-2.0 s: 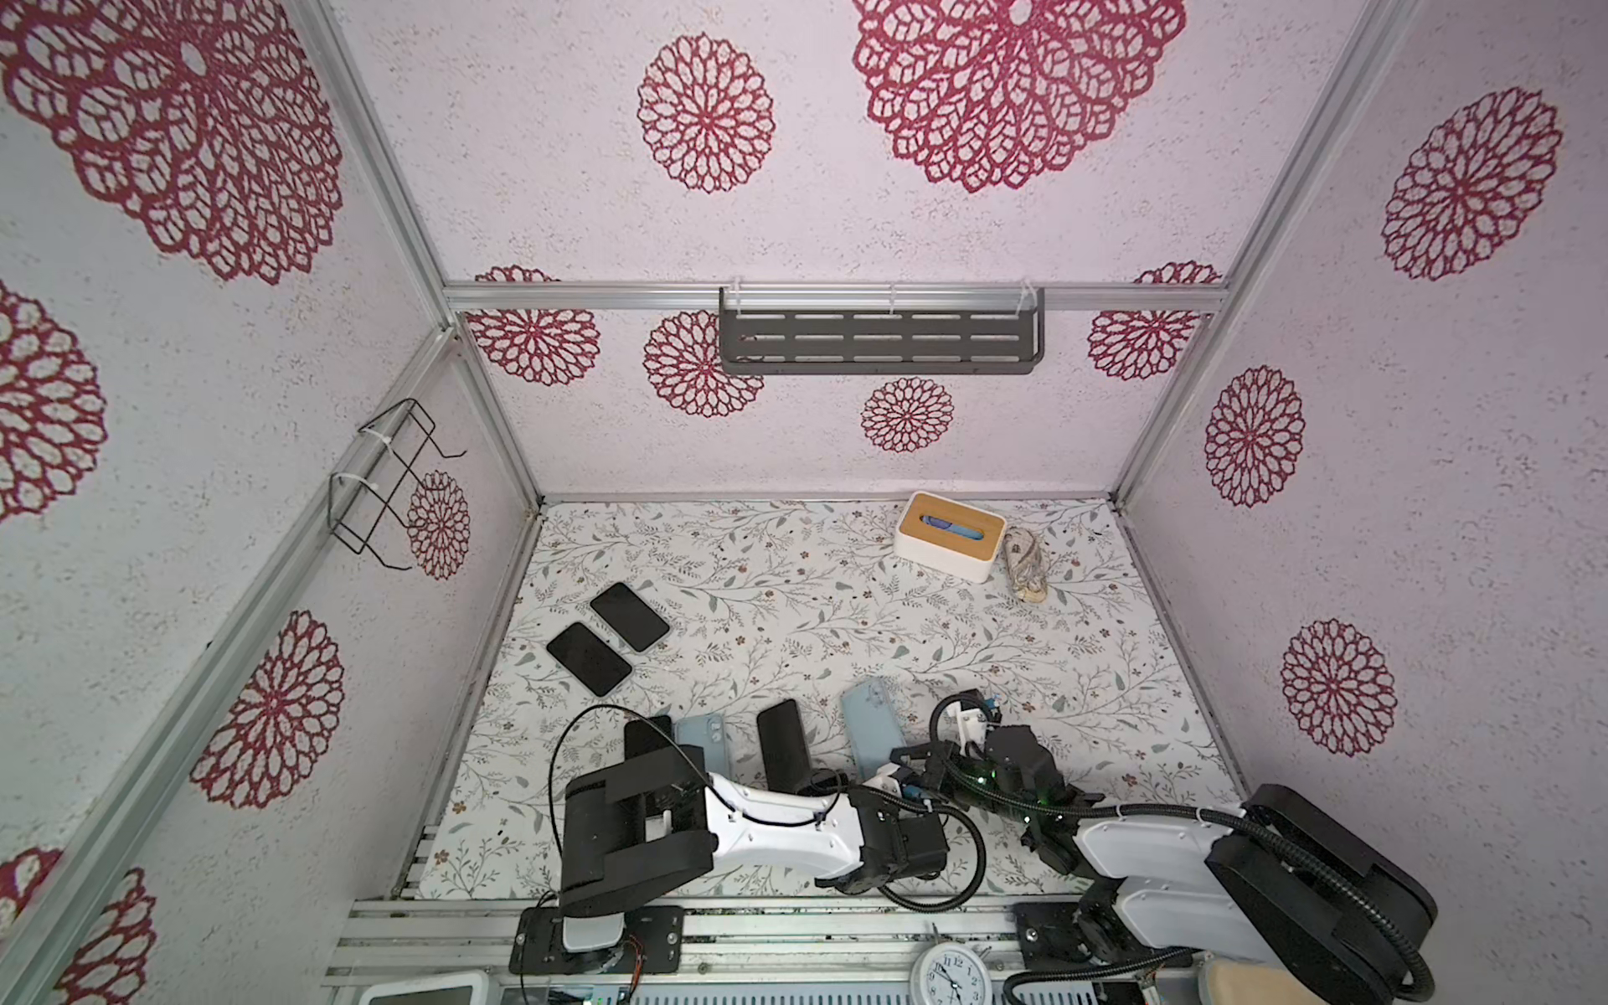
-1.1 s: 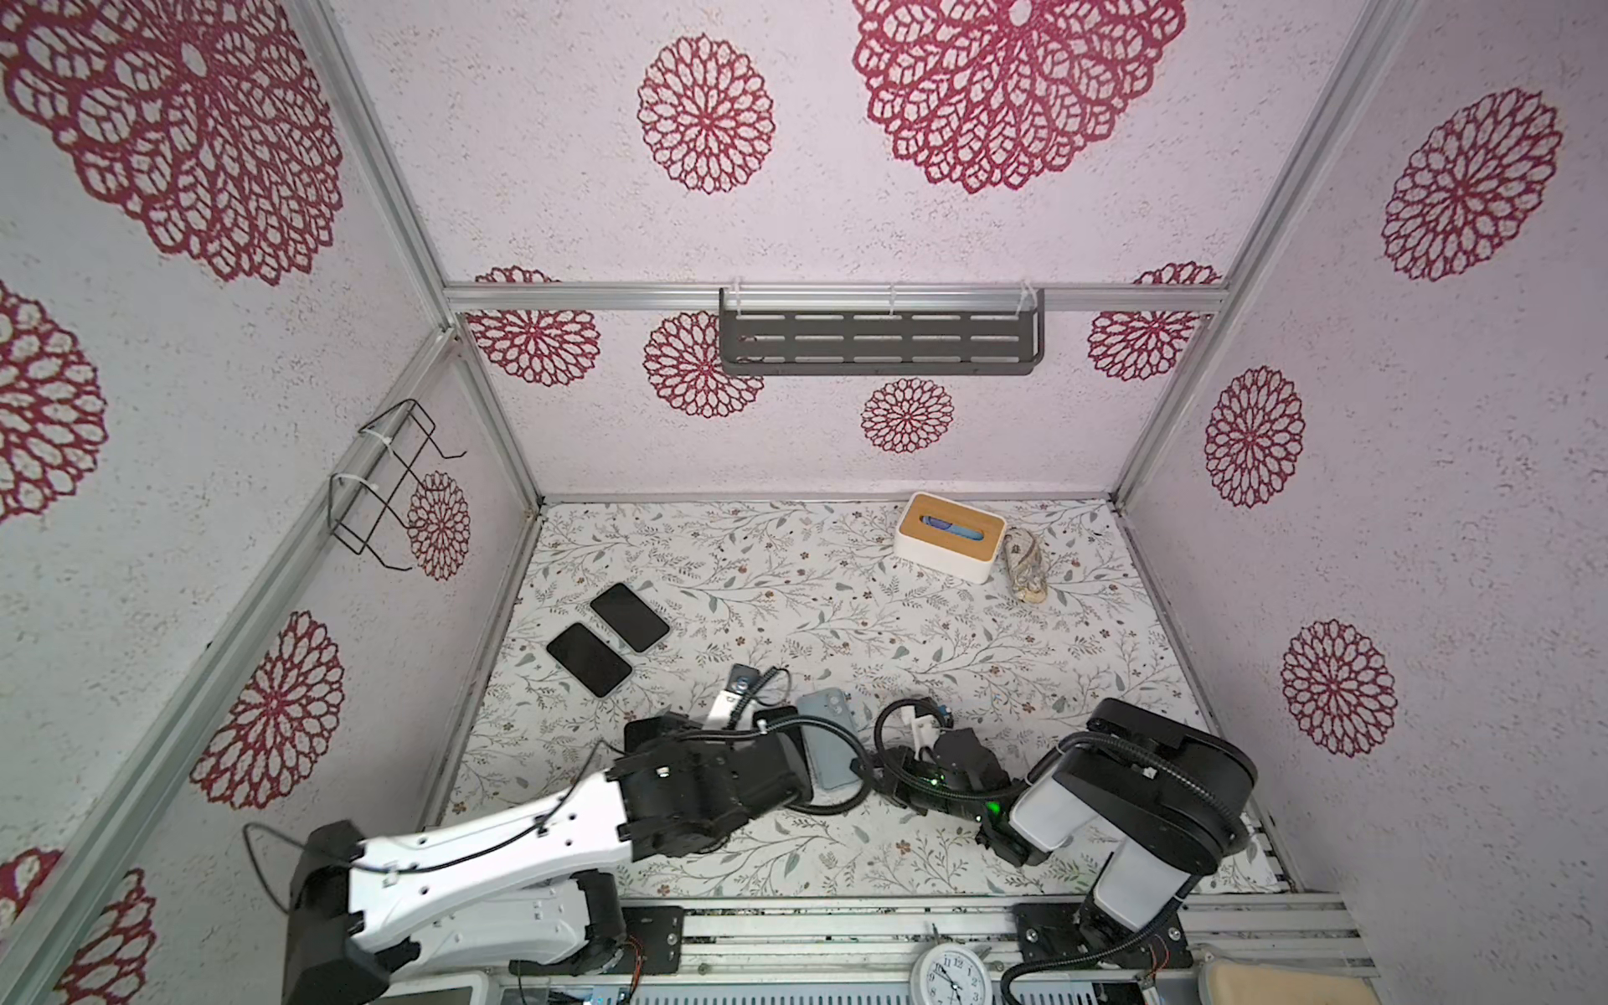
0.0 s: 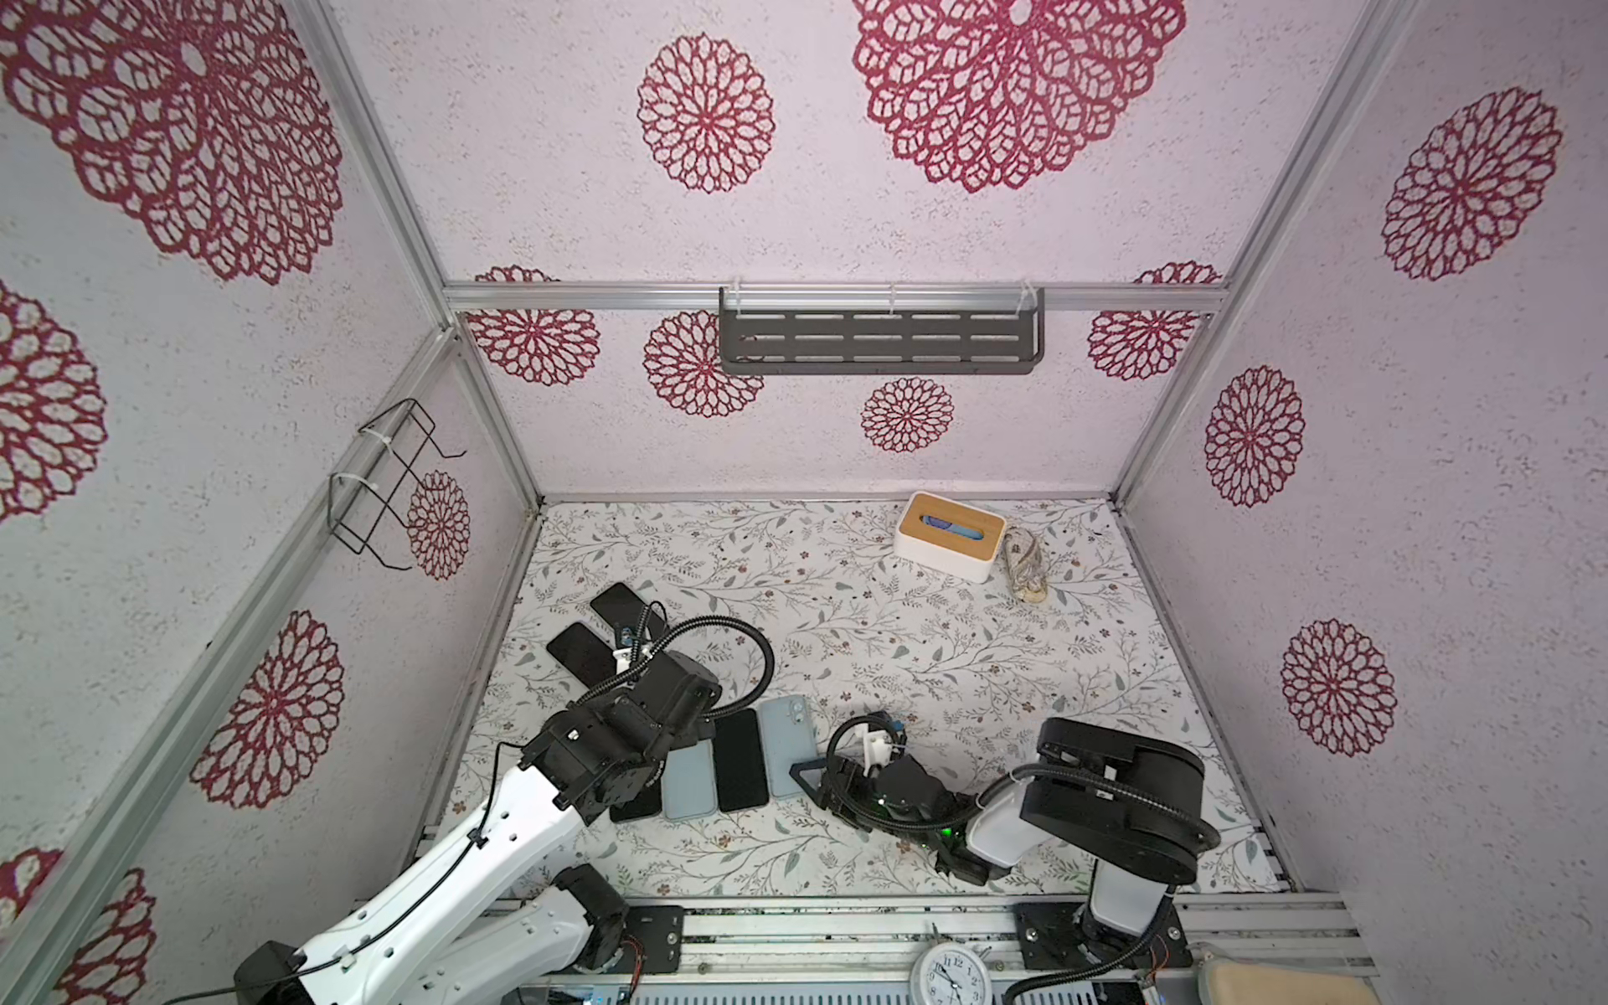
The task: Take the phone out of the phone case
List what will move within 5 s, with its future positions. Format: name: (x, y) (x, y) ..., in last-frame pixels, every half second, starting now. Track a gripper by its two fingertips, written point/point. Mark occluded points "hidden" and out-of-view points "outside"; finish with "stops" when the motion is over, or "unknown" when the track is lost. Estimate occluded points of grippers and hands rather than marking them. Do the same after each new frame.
black smartphone: (588, 658) (588, 658) (588, 658) (588, 658) (589, 659) (590, 660) (592, 660) (601, 656) (613, 653) (653, 646) (688, 634)
light blue phone case: (588, 658) (588, 658) (588, 658) (588, 658) (589, 659) (590, 660) (592, 660) (601, 656) (613, 653) (653, 646) (688, 634)
robot's left gripper: (619, 712)/(693, 695) (582, 689)/(648, 659) (564, 694)/(621, 658) (572, 704)/(625, 668) (576, 694)/(628, 658) (572, 683)/(620, 650) (570, 678)/(609, 649) (574, 677)/(611, 646) (602, 672)/(633, 637) (647, 662)/(677, 629) (678, 651)/(709, 620)
robot's right gripper: (793, 771)/(812, 783) (827, 762)/(871, 761) (849, 756)/(900, 736) (835, 747)/(883, 724) (829, 750)/(874, 726) (827, 750)/(873, 727) (824, 755)/(870, 732) (793, 718)/(834, 698) (731, 680)/(766, 666) (708, 665)/(738, 652) (709, 661)/(736, 654)

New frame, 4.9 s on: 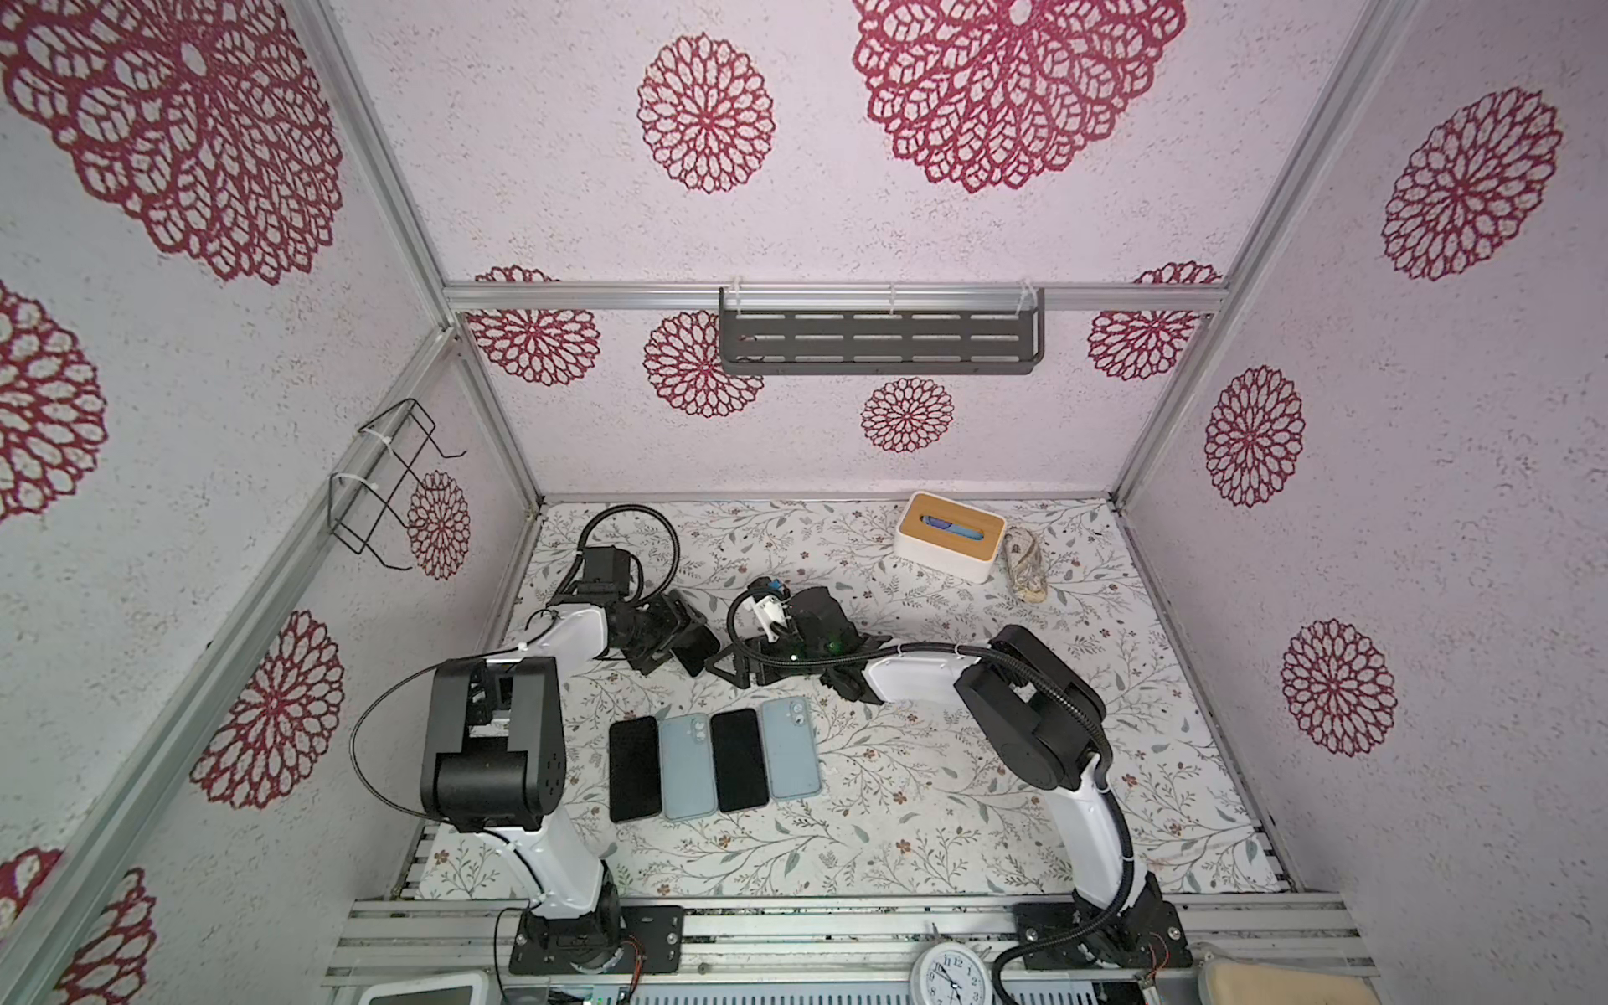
black smartphone: (683, 636) (709, 636) (769, 624) (860, 602) (897, 601) (897, 606) (894, 600) (889, 573) (883, 550) stops
light blue phone case: (683, 636) (709, 636) (769, 624) (860, 602) (897, 601) (897, 606) (894, 600) (889, 573) (883, 550) stops
robot's left gripper: (675, 652)/(705, 621) (699, 658)/(729, 627) (720, 641)/(758, 607) (814, 585)/(844, 584) (854, 584)/(878, 591) (869, 592)/(881, 597) (879, 593)/(881, 594) (849, 559)/(852, 559) stops
robot's right gripper: (708, 662)/(736, 654) (720, 641)/(732, 640) (758, 638)/(762, 637) (910, 595)/(913, 594) (919, 622)/(920, 621) (920, 625)/(921, 624) (920, 626)/(921, 623) (923, 659)/(921, 640) (932, 639)/(927, 622) (935, 621)/(930, 608) (929, 614)/(925, 604)

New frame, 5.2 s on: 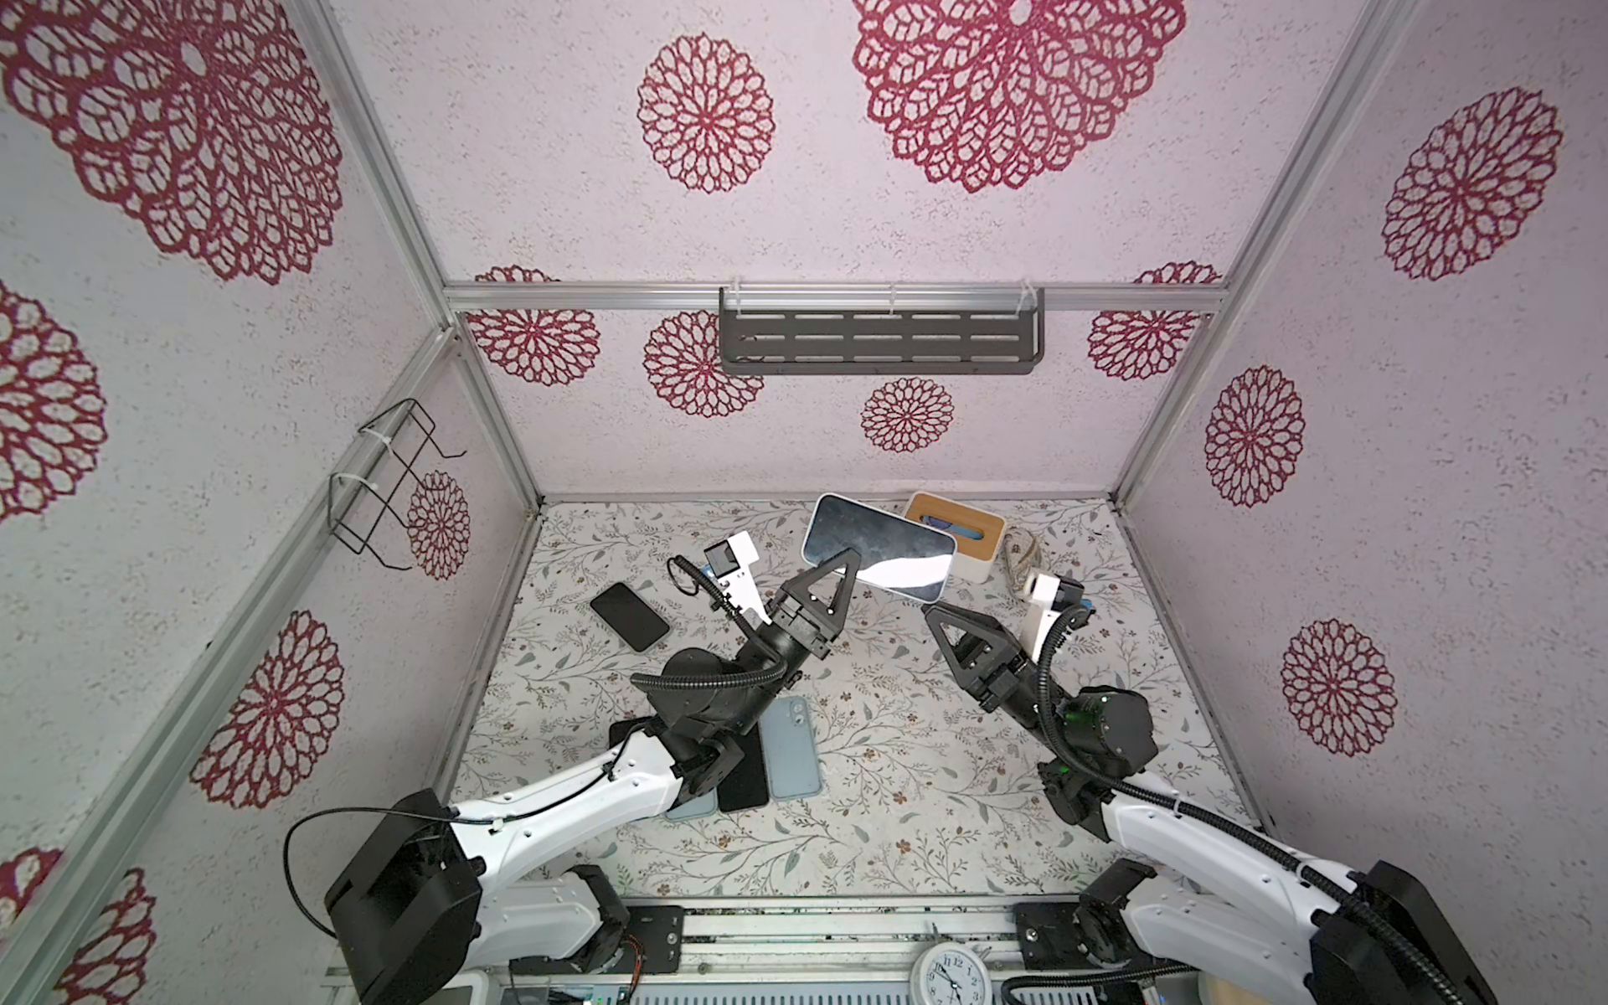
robot's right gripper: (930, 612)/(927, 604) (930, 608)/(927, 601) (929, 603)/(927, 599) (926, 613)/(926, 609) (936, 630)/(937, 628) (941, 679)/(946, 635) (939, 646)/(935, 609) (938, 626)/(934, 606) (933, 614)/(932, 608) (933, 616)/(932, 610) (940, 593)/(942, 586)

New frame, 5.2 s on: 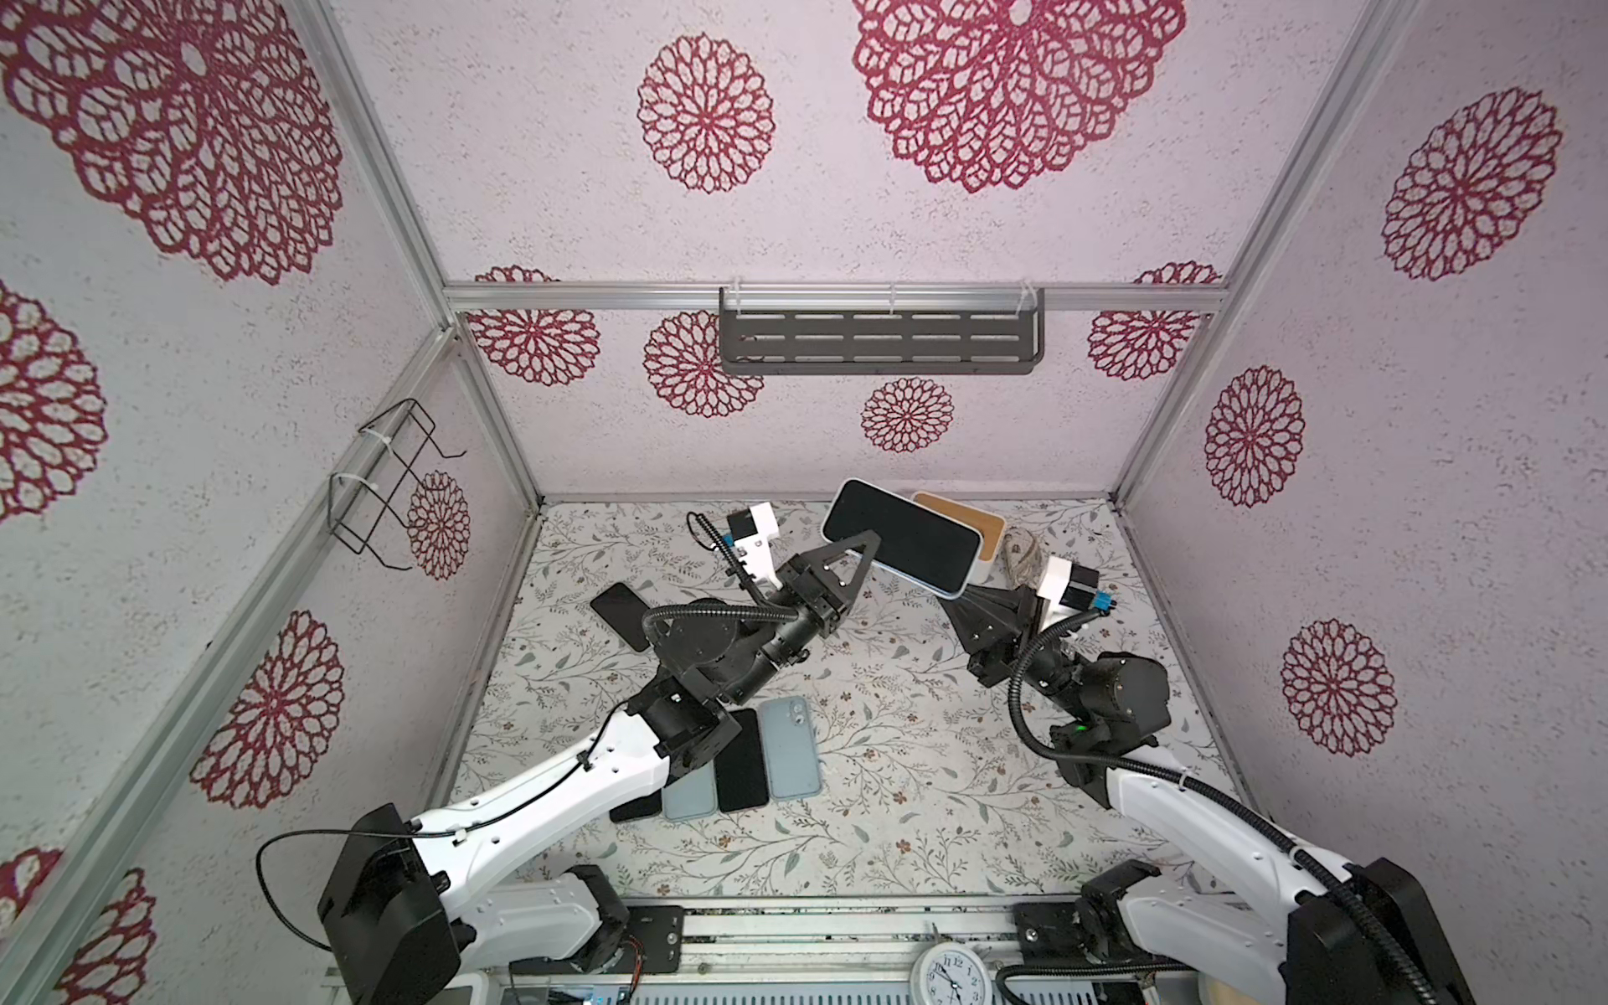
black smartphone: (902, 538) (849, 553) (830, 614) (841, 653) (851, 656) (855, 662) (858, 665) (866, 664) (876, 661) (853, 640) (866, 596)
light blue phone case: (902, 538) (849, 553) (830, 614) (841, 653) (851, 656) (855, 662) (858, 665) (866, 664) (876, 661) (851, 640) (863, 598)
robot's left gripper: (878, 543)/(878, 539) (826, 553)/(827, 550) (810, 598)/(816, 602) (829, 638)/(834, 643) (838, 638)/(842, 644) (841, 642)/(845, 648) (845, 642)/(848, 649) (862, 643)/(865, 649) (875, 634)/(878, 640) (846, 618)/(850, 621) (850, 574)/(853, 571)
robot's right gripper: (938, 587)/(940, 582) (962, 627)/(976, 602) (924, 690)/(925, 643) (881, 739)/(877, 701) (877, 732)/(875, 713) (876, 727)/(874, 719) (874, 730)/(872, 722) (872, 733)/(871, 724) (871, 713)/(871, 705) (911, 720)/(924, 682) (906, 674)/(913, 653)

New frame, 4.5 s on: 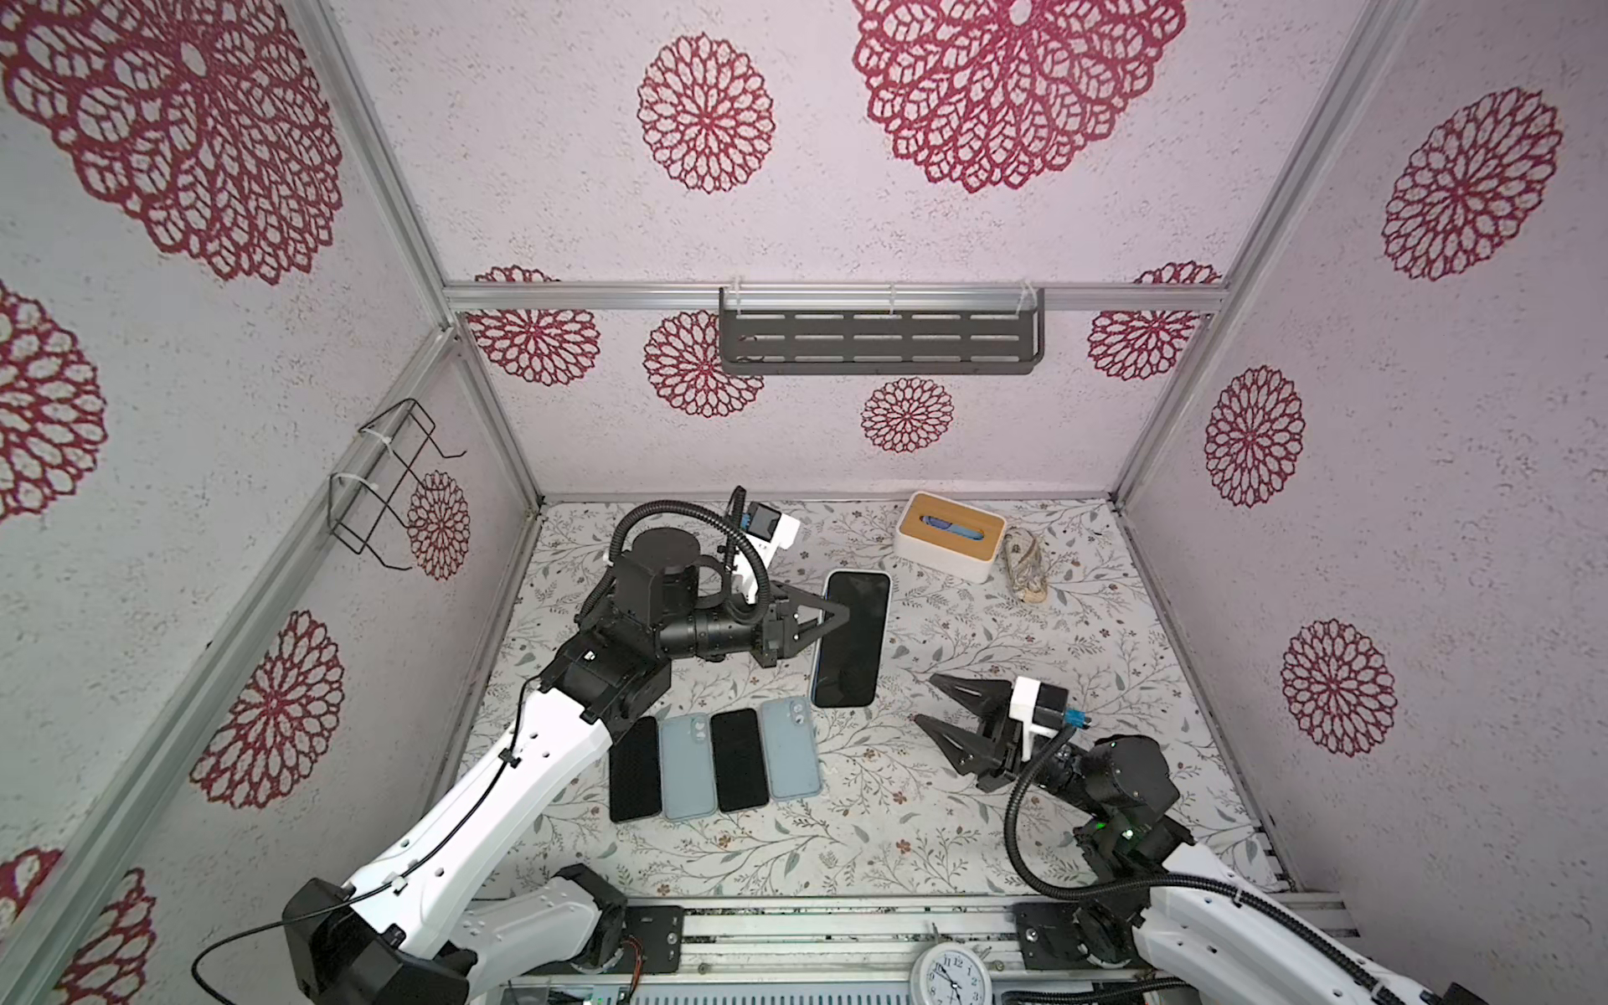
black smartphone: (852, 638) (867, 593) (882, 583) (884, 582) (887, 580) (891, 580) (906, 596) (907, 624) (904, 653) (909, 685) (914, 701)
light blue phone case: (849, 638) (864, 595) (879, 585) (882, 584) (884, 583) (889, 583) (904, 599) (906, 626) (904, 656) (911, 689) (928, 703)
robot's left gripper: (844, 612)/(848, 615) (850, 572)/(853, 569) (861, 561)/(863, 557) (867, 563)/(869, 560) (866, 562)/(868, 559) (870, 562)/(872, 559) (884, 571)/(886, 569) (882, 592)/(885, 589) (870, 620)/(890, 603) (878, 640)/(921, 642) (903, 696)/(952, 725)
robot's right gripper: (914, 717)/(927, 680) (906, 674)/(913, 653) (906, 670)/(907, 654) (904, 662)/(904, 648) (905, 654)/(904, 642) (910, 647)/(908, 639) (916, 642)/(914, 635) (919, 648)/(919, 647) (919, 682)/(920, 683) (923, 717)/(924, 719) (924, 721)/(925, 723)

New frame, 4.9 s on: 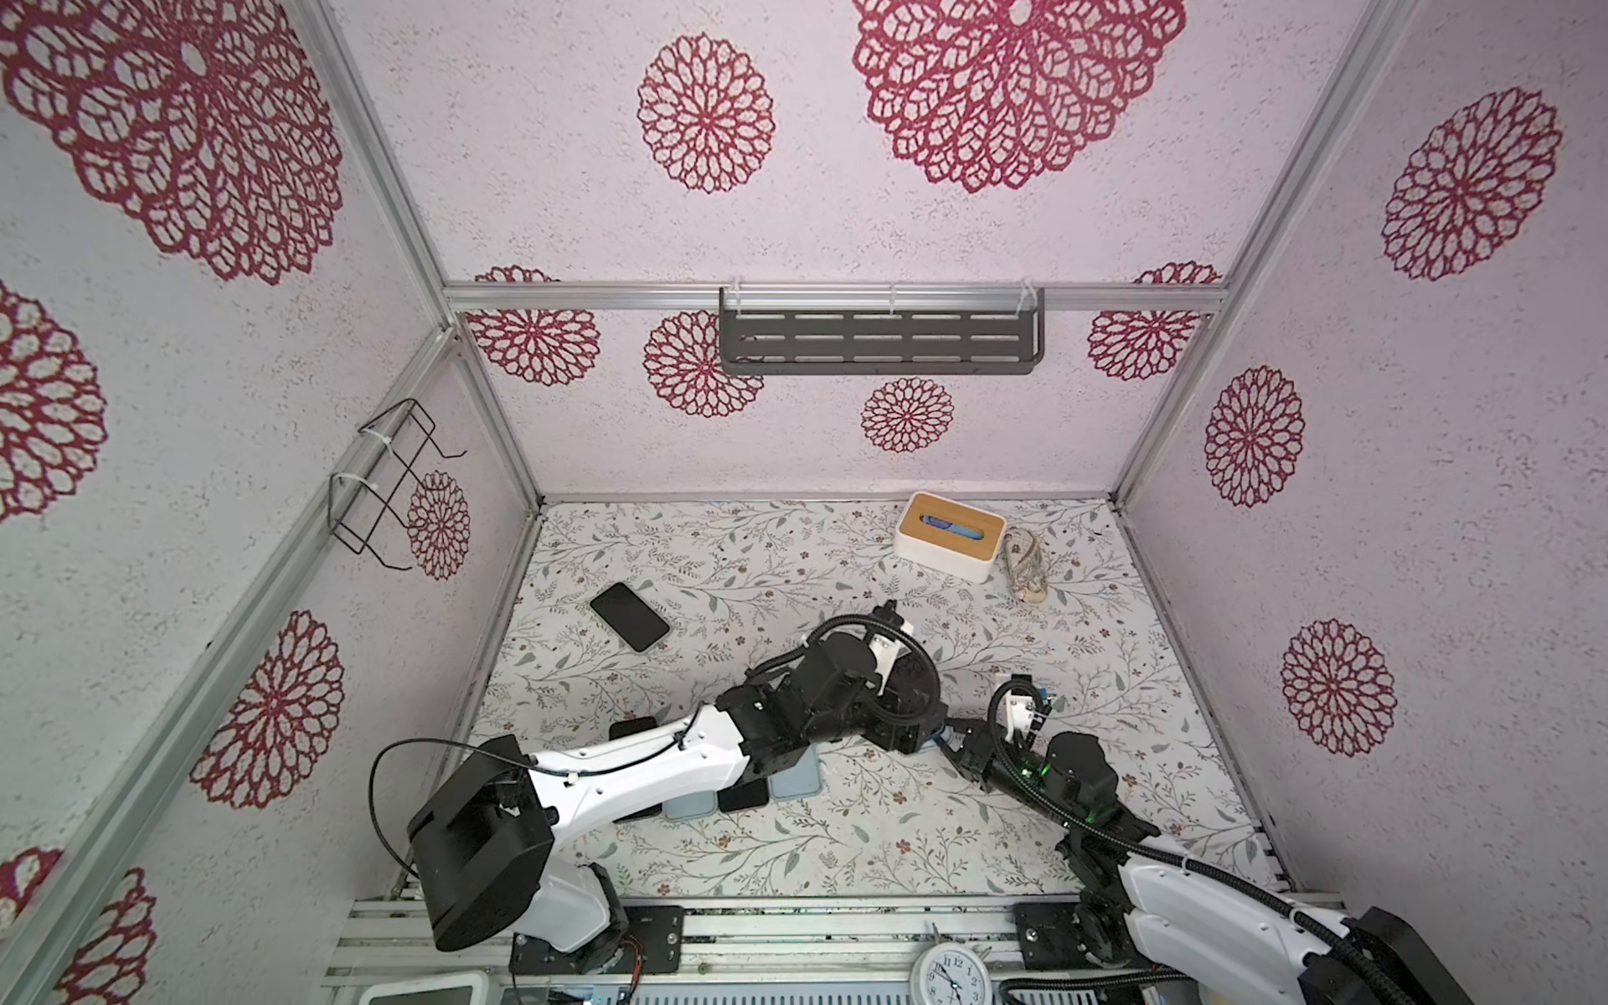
black smartphone: (914, 701) (914, 699) (917, 703) hidden hidden (856, 730) (852, 737) (848, 737) stops
robot's left gripper: (896, 687)/(945, 711) (906, 703)/(952, 743) (914, 706)/(939, 730) (920, 719)/(927, 725) (895, 716)/(902, 722) (868, 727)/(872, 733) (868, 738)/(871, 744) (867, 743)/(873, 756) (866, 741)/(879, 768) (856, 734)/(878, 774) (788, 702)/(850, 737)
robot's right gripper: (924, 721)/(925, 723) (925, 723)/(926, 725) (925, 725)/(927, 727) (926, 729)/(927, 731) (935, 740)/(937, 742) (942, 741)/(945, 743) (945, 744)/(948, 746) (944, 744)/(947, 746) (945, 747)/(948, 749) (943, 751)/(946, 753) (930, 748)/(933, 750)

